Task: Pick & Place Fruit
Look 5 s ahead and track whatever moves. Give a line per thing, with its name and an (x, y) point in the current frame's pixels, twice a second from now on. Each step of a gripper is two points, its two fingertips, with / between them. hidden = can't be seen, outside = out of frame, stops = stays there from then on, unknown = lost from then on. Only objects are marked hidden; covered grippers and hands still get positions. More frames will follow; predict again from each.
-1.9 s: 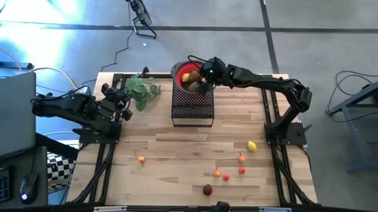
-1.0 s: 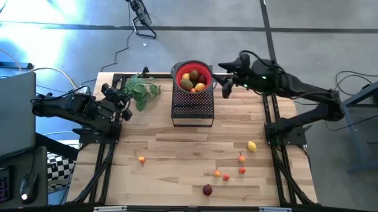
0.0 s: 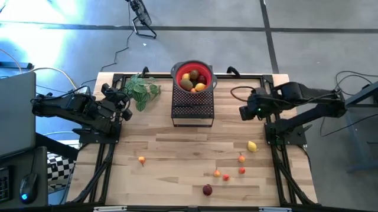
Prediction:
robot's right gripper: (244, 115)/(253, 114) (245, 124)/(255, 121) (247, 138)/(256, 135) (246, 144)/(255, 142) (248, 145)/(257, 143) (247, 145)/(256, 143) stops

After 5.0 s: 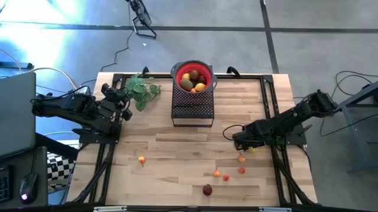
robot's right gripper: (247, 147)/(254, 146) (244, 149)/(252, 148) (242, 148)/(248, 147) (242, 146)/(246, 145) (243, 141)/(246, 140) (246, 149)/(248, 148) (247, 151)/(251, 150) (247, 148)/(251, 147) (246, 152)/(256, 148) stops

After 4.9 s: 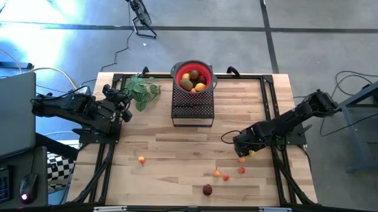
yellow pear: (250, 152) (250, 152) (250, 152) (249, 150) (237, 131) (222, 108) (208, 86) (200, 80) (195, 79) (193, 81) (193, 82)
robot's right gripper: (246, 154)/(254, 151) (246, 153)/(253, 150) (246, 153)/(253, 151) (244, 153)/(250, 151) (231, 139)/(237, 138) (211, 111)/(215, 110) (204, 86)/(208, 83) (187, 79)/(193, 75) (187, 81)/(193, 77) (190, 83)/(196, 78) (190, 83)/(196, 78)

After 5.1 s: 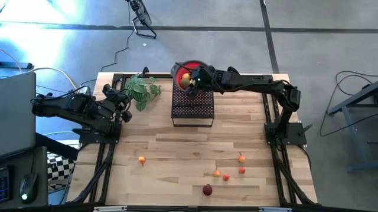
robot's right gripper: (189, 85)/(195, 79) (189, 82)/(197, 75) (199, 92)/(204, 87) (214, 120)/(220, 117) (233, 127)/(242, 125) (240, 138)/(249, 136) (240, 152)/(249, 150) (240, 158)/(249, 156) (238, 156)/(247, 155) stops

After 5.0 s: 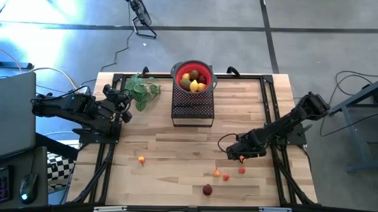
small red-orange pear: (242, 158) (242, 158) (244, 161) (245, 161) (245, 161) (245, 161) (234, 149) (222, 134) (211, 117) (204, 99) (193, 84)
robot's right gripper: (237, 158)/(246, 157) (237, 158)/(245, 157) (239, 162)/(246, 162) (238, 160)/(245, 159) (238, 159)/(245, 159) (239, 159)/(244, 158) (237, 158)/(241, 158) (220, 143)/(223, 144) (207, 120)/(207, 119) (205, 97)/(205, 96) (188, 87)/(190, 84)

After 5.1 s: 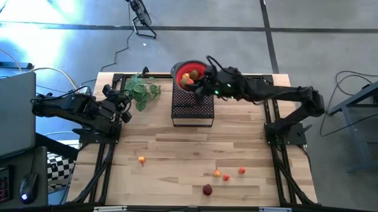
small red-orange pear: (190, 82) (180, 71) (183, 71) (184, 73) (185, 75) (185, 75) (181, 76) stops
robot's right gripper: (186, 85)/(188, 82) (177, 74)/(180, 71) (181, 74)/(184, 71) (184, 76)/(187, 72) (186, 75)/(189, 71) (185, 76)/(190, 69) (189, 73)/(194, 66) (206, 95)/(209, 90) (223, 121)/(228, 118) (234, 135)/(240, 133) (240, 148)/(247, 146)

